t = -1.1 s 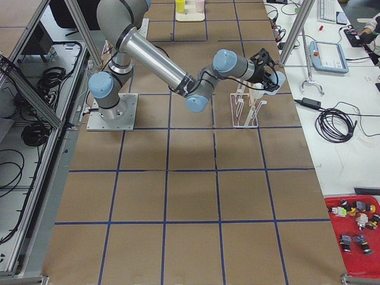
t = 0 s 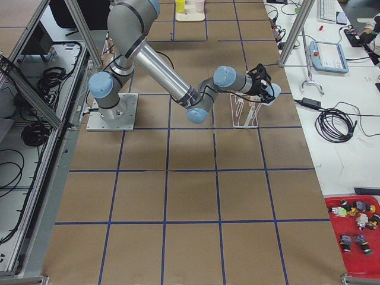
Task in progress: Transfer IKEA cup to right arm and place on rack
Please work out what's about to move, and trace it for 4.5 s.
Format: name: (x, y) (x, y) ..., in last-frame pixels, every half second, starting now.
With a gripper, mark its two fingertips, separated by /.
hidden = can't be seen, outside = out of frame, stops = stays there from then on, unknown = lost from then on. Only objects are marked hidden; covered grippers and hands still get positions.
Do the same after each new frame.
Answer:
light blue cup: (271, 94) (266, 101) (262, 107) stops
robot's right gripper: (268, 89)/(274, 99) (265, 92)/(270, 102) (261, 90)/(269, 104) (263, 81)/(270, 96) (251, 69)/(257, 83) (231, 53)/(235, 66) (217, 47)/(219, 59) (193, 44)/(194, 55) (193, 42)/(193, 53) (194, 38)/(195, 50)

